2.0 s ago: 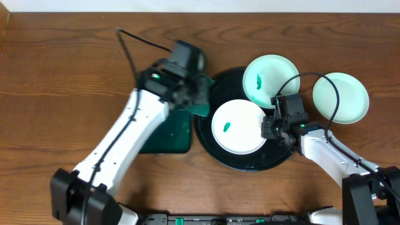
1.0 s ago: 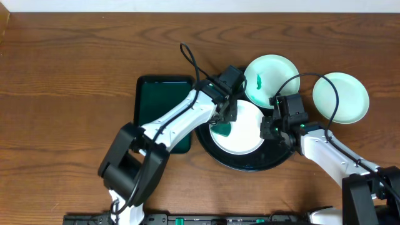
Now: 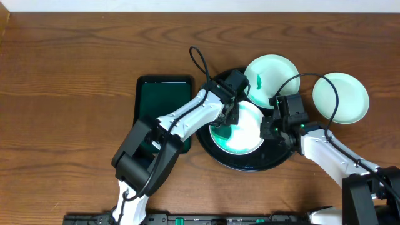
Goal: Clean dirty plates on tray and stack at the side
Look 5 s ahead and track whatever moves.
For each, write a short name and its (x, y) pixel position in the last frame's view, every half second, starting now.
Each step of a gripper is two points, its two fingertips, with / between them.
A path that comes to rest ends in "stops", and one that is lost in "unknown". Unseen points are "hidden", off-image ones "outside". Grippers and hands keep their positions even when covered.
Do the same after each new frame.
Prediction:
green sponge: (225, 125) (242, 132) (238, 127) (229, 117) (227, 122) (229, 117) (234, 108) (223, 113) (219, 116) stops
robot's left gripper: (225, 121)/(226, 121) (242, 129)/(244, 129) (246, 117)/(248, 117) (228, 111)/(229, 112) (225, 118)/(227, 118) (244, 125)/(246, 125) (235, 103)/(236, 103) (221, 105)/(222, 105) (218, 111)/(219, 111) stops

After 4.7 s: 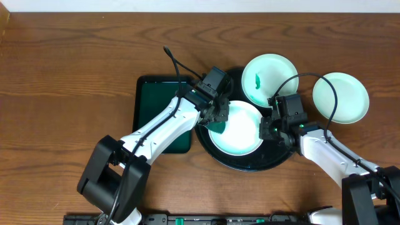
green sponge: (217, 117) (218, 117) (220, 120) (224, 124) (234, 123) (227, 120) (227, 125) (207, 122) (183, 115) (164, 120) (156, 122)
robot's left gripper: (217, 112)/(219, 112) (217, 111)/(219, 111) (224, 116)/(225, 116) (223, 119)/(224, 119) (237, 122)/(238, 122) (225, 112)/(226, 112) (225, 120)/(226, 120) (243, 132)/(244, 132) (181, 112)/(183, 112) (155, 117)/(157, 117) (143, 120)/(160, 117)

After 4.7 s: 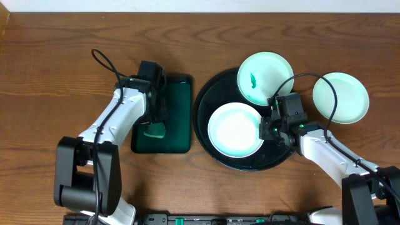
white plate: (236, 130) (236, 130) (236, 130) (236, 130) (237, 129) (239, 128) (240, 125) (239, 108) (226, 103) (196, 91) (181, 83)
robot's left gripper: (152, 118)/(156, 117) (132, 104)/(152, 99) (85, 105)/(108, 92) stops
robot's right gripper: (263, 127)/(263, 127) (261, 127)/(264, 127) (256, 127)/(268, 128) (257, 127)/(268, 128) (262, 127)/(262, 127) (264, 127)/(264, 127) (268, 119)/(268, 119) (268, 105)/(268, 105) (253, 101)/(253, 101) (223, 87)/(223, 87) (208, 79)/(208, 79)

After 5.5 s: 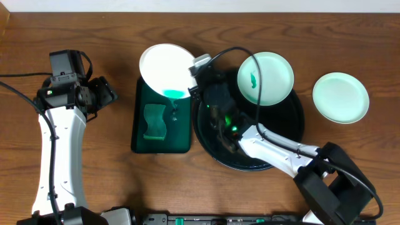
white plate: (169, 71) (163, 69) (162, 64) (161, 66) (164, 72) (172, 80) (179, 82) (207, 78) (234, 75) (273, 72) (333, 80)
robot's right gripper: (196, 63)/(196, 63) (183, 59)/(183, 59) (178, 59)/(178, 59) (182, 59)/(182, 59) (187, 66)/(187, 66) (197, 71)/(197, 71) (206, 75)/(206, 75) (240, 72)/(240, 72) (269, 72)/(269, 72) (303, 76)/(303, 76) (368, 94)/(368, 94)

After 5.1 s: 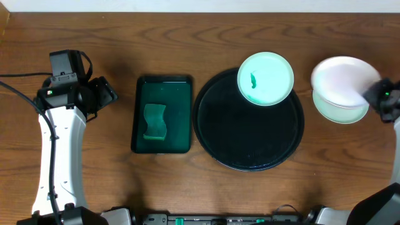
white plate: (346, 82) (350, 99) (345, 100) (341, 97) stops
robot's right gripper: (380, 98)/(380, 98) (379, 113)/(379, 113) (365, 102)/(379, 117) (326, 87)/(353, 102) (308, 85)/(337, 94) (307, 87)/(319, 90) (292, 59)/(325, 59) (302, 59)/(309, 59) (301, 62)/(305, 62) (293, 71)/(299, 71) (290, 75)/(300, 74)

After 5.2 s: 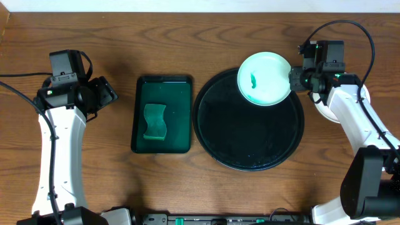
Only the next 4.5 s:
mint plate with green smear: (266, 79) (266, 79) (266, 79) (266, 79) (266, 80) (273, 93) (274, 96) (274, 96) (264, 102) (251, 111)
robot's right gripper: (289, 75)/(302, 74) (290, 69)/(305, 69) (292, 66)/(306, 66) (289, 74)/(298, 73) (293, 75)/(293, 75) (293, 93)/(293, 93) (285, 104)/(296, 104) (288, 98)/(306, 99) (292, 106)/(292, 106) (278, 109)/(278, 109)

